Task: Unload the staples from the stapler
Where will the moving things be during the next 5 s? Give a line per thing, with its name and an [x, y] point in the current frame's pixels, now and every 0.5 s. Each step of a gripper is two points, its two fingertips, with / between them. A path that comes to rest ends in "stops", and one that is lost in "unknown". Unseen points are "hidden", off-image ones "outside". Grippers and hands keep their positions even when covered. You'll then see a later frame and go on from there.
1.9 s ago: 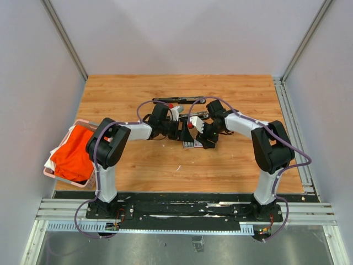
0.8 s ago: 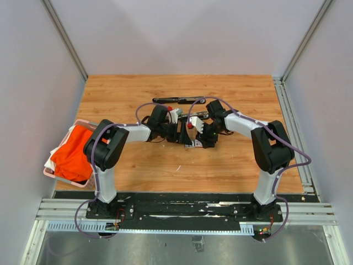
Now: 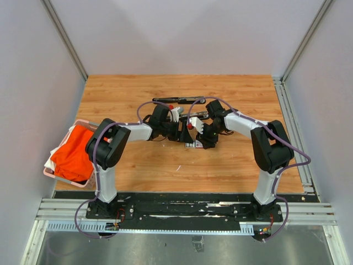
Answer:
robot's left gripper: [185, 141]/[193, 142] [186, 141]/[194, 142] [184, 142]/[194, 143] [186, 144]/[195, 146] [186, 144]/[195, 146] [188, 146]/[197, 147] [191, 147]/[200, 148] [187, 146]/[196, 148] [192, 148]/[200, 150] [193, 149]/[201, 149] [195, 142]/[203, 143]
robot's right gripper: [204, 148]/[205, 142] [204, 149]/[205, 142] [204, 152]/[206, 142] [214, 144]/[220, 134] [218, 143]/[228, 136] [212, 145]/[224, 137] [211, 145]/[222, 138] [211, 145]/[222, 137] [210, 145]/[222, 137] [210, 145]/[221, 138] [213, 144]/[224, 137]

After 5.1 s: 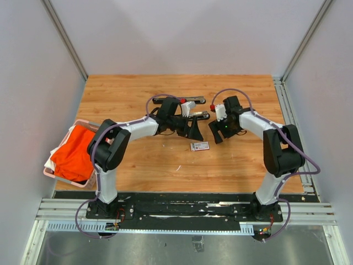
robot's left gripper: [195, 137]/[203, 139] [184, 139]/[192, 145] [188, 143]/[193, 148] [185, 145]/[190, 147] [187, 148]/[191, 148] [189, 148]/[192, 147] [190, 147]/[192, 147] [192, 147]/[194, 146] stops
robot's right gripper: [216, 142]/[228, 136] [217, 139]/[227, 131] [222, 128]/[232, 115] [211, 139]/[220, 127] [208, 141]/[217, 133] [208, 143]/[215, 137] [206, 143]/[213, 139] [207, 145]/[214, 141] [206, 150]/[212, 147] [203, 152]/[210, 149] [202, 152]/[208, 149]

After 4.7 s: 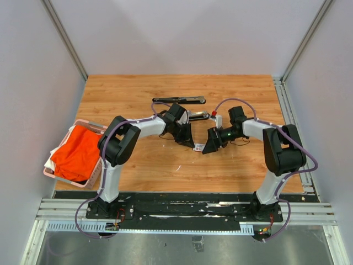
robot's left gripper: [193, 147]/[194, 147] [194, 147]/[195, 147] [192, 146]/[194, 146] [188, 144]/[190, 144] [187, 145]/[190, 144] [190, 145]/[192, 144] [190, 146]/[192, 145] [191, 147]/[193, 146] [180, 136]/[187, 136] [147, 118]/[163, 124] [116, 119]/[136, 125]
robot's right gripper: [202, 152]/[209, 149] [202, 152]/[208, 149] [202, 153]/[208, 149] [206, 152]/[212, 145] [207, 153]/[213, 144] [207, 150]/[211, 143] [206, 151]/[210, 143] [206, 151]/[210, 143] [209, 147]/[215, 135] [232, 130]/[246, 120] [248, 127]/[267, 121]

